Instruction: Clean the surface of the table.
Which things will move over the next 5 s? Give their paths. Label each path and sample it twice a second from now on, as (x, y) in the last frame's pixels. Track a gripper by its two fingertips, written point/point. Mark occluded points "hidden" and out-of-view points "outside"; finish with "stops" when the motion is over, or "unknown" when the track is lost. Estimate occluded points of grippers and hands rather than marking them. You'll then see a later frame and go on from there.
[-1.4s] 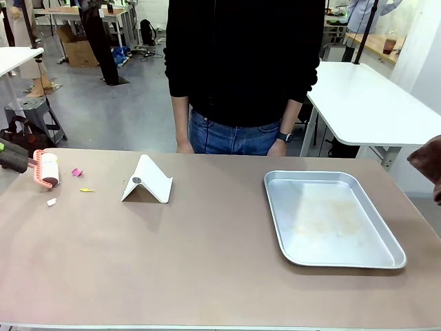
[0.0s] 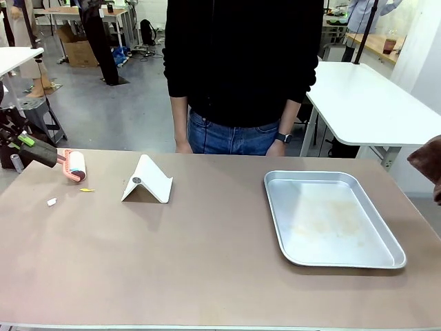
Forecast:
pink lint roller with black handle: (55, 159) (51, 148) (46, 137) (41, 126) (19, 146) (2, 167) (5, 186) (8, 194) (19, 197) (33, 193) (53, 189)
pink paper scrap: hidden hidden hidden hidden hidden hidden hidden hidden (31, 200) (67, 200) hidden
robot's left gripper: (33, 146)/(27, 150) (46, 146)/(41, 151) (51, 138)/(47, 143) (8, 108)/(5, 114) outside outside outside outside outside (0, 181)/outside (28, 177)/(23, 182)

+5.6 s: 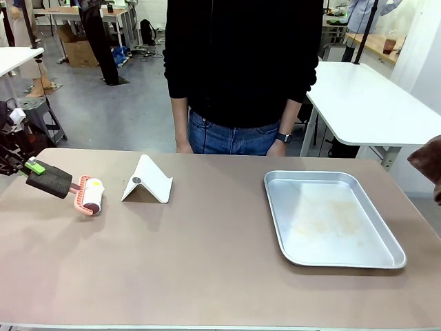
pink lint roller with black handle: (67, 188) (57, 169) (32, 155) (14, 159) (9, 164) (22, 172) (35, 179) (50, 181) (65, 179) (66, 173) (50, 154)
pink paper scrap: hidden hidden hidden hidden hidden hidden hidden (75, 184) (100, 187) (100, 184) (87, 165)
white paper scrap: (101, 189) (93, 170) (72, 158) (51, 158) (43, 161) (56, 170) (70, 179) hidden hidden hidden hidden
robot's left gripper: (41, 174)/(37, 179) (41, 150)/(37, 156) (1, 139)/outside outside outside outside (5, 164)/(1, 170) (22, 170)/(18, 175) (38, 171)/(34, 176) (44, 166)/(40, 171) (32, 142)/(29, 148)

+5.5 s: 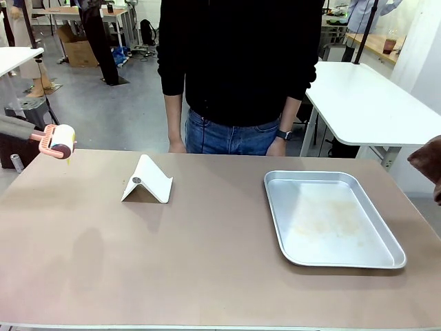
pink lint roller with black handle: (34, 135) (17, 139) (3, 144) (2, 151) (2, 157) (1, 163) (1, 163) (1, 163) (2, 162) (4, 158) (15, 148)
pink paper scrap: (74, 146) (58, 150) (44, 154) (37, 161) (31, 167) (26, 172) (26, 172) (26, 172) (28, 172) (36, 171) (52, 164)
yellow paper scrap: (69, 159) (54, 162) (40, 166) (35, 173) (30, 179) (25, 185) (24, 186) (24, 186) (26, 185) (34, 184) (49, 177)
brown cloth: (434, 165) (434, 165) (434, 165) (434, 165) (434, 165) (434, 165) (434, 165) (434, 165) (432, 165) (419, 161) (388, 160)
robot's right gripper: outside outside outside outside outside outside outside outside outside outside (400, 142)/(402, 139)

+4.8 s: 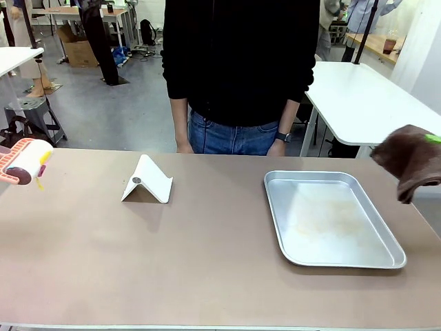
pink lint roller with black handle: (6, 155) (29, 137) (56, 123) (92, 123) (120, 134) (127, 143) (128, 147) (130, 153) (134, 158) (139, 163) (140, 166)
pink paper scrap: (41, 170) (69, 154) (100, 140) (121, 134) hidden hidden hidden hidden hidden hidden hidden
yellow paper scrap: (39, 183) (65, 168) (95, 153) (129, 151) (152, 164) (157, 172) (158, 189) (160, 208) stops
brown cloth: (411, 159) (355, 161) (303, 166) (272, 178) (265, 190) (265, 192) (248, 189) (229, 188) (221, 197) (224, 202) (227, 206)
robot's left gripper: outside outside (15, 97)/(14, 106) (65, 105)/(63, 113) (97, 119)/(94, 126) (102, 127)/(99, 133) (102, 128)/(99, 135) (105, 137)/(102, 143) (110, 140)/(106, 146) (120, 148)/(116, 153) (124, 151)/(120, 155)
robot's right gripper: (422, 144)/(425, 140) (366, 141)/(368, 137) (301, 148)/(302, 145) (271, 165)/(271, 162) (265, 178)/(265, 175) (266, 178)/(266, 175) (259, 177)/(259, 174) (227, 174)/(227, 172) (218, 185)/(217, 183) (222, 189)/(221, 186) (229, 198)/(228, 196)

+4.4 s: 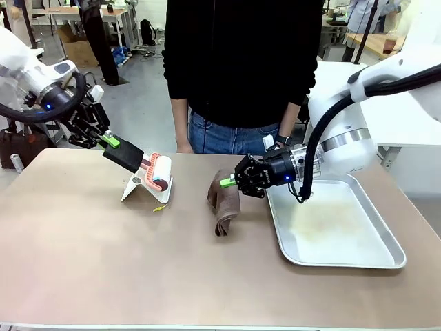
pink lint roller with black handle: (139, 163) (140, 165) (141, 167) (141, 168) (143, 169) (145, 171) (147, 172) stops
brown cloth: (224, 201) (227, 205) (229, 209) (229, 210) (229, 210) (229, 211) (229, 212) (231, 213) (236, 212) (244, 208) (251, 209)
robot's left gripper: (117, 147)/(113, 152) (124, 151)/(120, 156) (123, 153)/(119, 157) (123, 154)/(119, 158) (125, 154)/(120, 158) (130, 155)/(125, 159) (132, 154)/(127, 157) (138, 146)/(118, 159) (136, 144)/(117, 156) (126, 126)/(104, 143) (104, 111)/(84, 132)
robot's right gripper: (221, 188)/(221, 186) (227, 196)/(226, 194) (231, 201)/(230, 199) (232, 202)/(231, 200) (232, 204)/(231, 202) (232, 205)/(231, 203) (233, 207)/(231, 205) (242, 212)/(230, 195) (244, 206)/(231, 187) (255, 198)/(236, 181) (268, 167)/(248, 150)

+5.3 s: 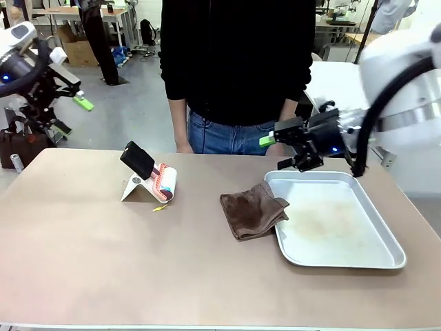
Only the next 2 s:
robot's left gripper: (89, 112)/(70, 134) (18, 118)/(7, 149) outside stops
robot's right gripper: (278, 168)/(263, 144) (321, 181)/(323, 147) (345, 186)/(352, 150) stops

